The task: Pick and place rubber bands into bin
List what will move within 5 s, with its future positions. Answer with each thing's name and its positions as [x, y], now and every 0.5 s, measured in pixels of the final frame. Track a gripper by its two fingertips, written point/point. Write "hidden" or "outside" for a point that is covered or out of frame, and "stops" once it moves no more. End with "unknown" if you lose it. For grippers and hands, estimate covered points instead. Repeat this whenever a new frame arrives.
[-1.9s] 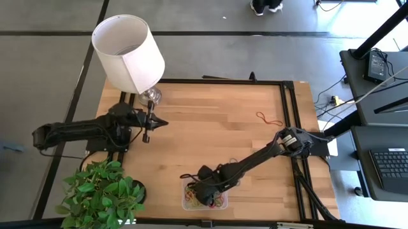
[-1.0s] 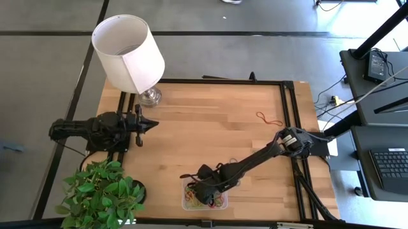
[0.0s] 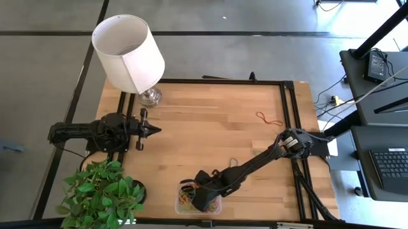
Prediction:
robot's right gripper: [200, 193]/[200, 193] [200, 193]/[200, 193] [200, 195]/[200, 194] [200, 194]/[203, 188] [207, 194]/[209, 188] [208, 176]/[208, 175] [210, 163]/[210, 163] [247, 145]/[247, 144] [267, 149]/[267, 148] [262, 151]/[263, 150] [263, 155]/[264, 152]

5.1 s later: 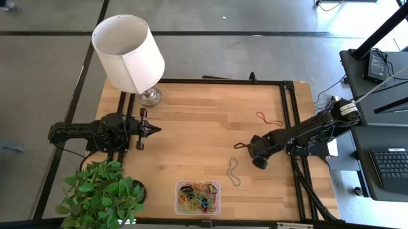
gray rubber band: [233, 172] [233, 172] [233, 172] [233, 172] [233, 172] [233, 172] [233, 172] [233, 172] [234, 169] [230, 168] [205, 187]
robot's right gripper: [263, 154]/[263, 153] [246, 155]/[246, 155] [208, 178]/[208, 178] [202, 192]/[202, 192] [200, 200]/[201, 192] [211, 174]/[211, 169] [236, 158]/[239, 154] [235, 164]/[239, 159] [239, 162]/[239, 162] [233, 160]/[233, 160] [204, 182]/[204, 182]

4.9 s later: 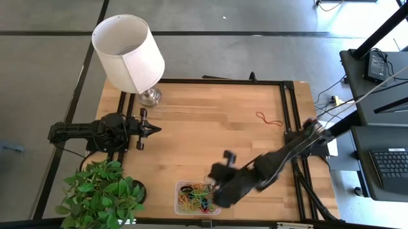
gray rubber band: [210, 183] [196, 196] hidden [196, 200] stops
red rubber band: [269, 120] [269, 120] [269, 120] [269, 120] [269, 120] [269, 120] [269, 120] [269, 120] [257, 123] [235, 141] [214, 175]
robot's right gripper: [210, 177]/[210, 177] [197, 190]/[197, 189] [201, 197]/[202, 190] [210, 183]/[211, 176] [237, 147]/[239, 143] [260, 124]/[267, 117] [263, 122]/[270, 118] [264, 124]/[265, 123] [257, 121]/[257, 121] [243, 144]/[243, 144] [216, 183]/[216, 183]

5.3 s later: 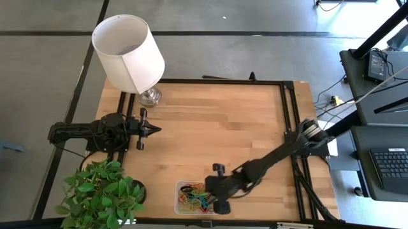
robot's right gripper: [207, 192]/[207, 192] [210, 197]/[210, 192] [219, 188]/[219, 186] [234, 159]/[234, 159] [251, 136]/[251, 136] [260, 133]/[260, 133] [257, 140]/[257, 140] [256, 137]/[256, 136] stops

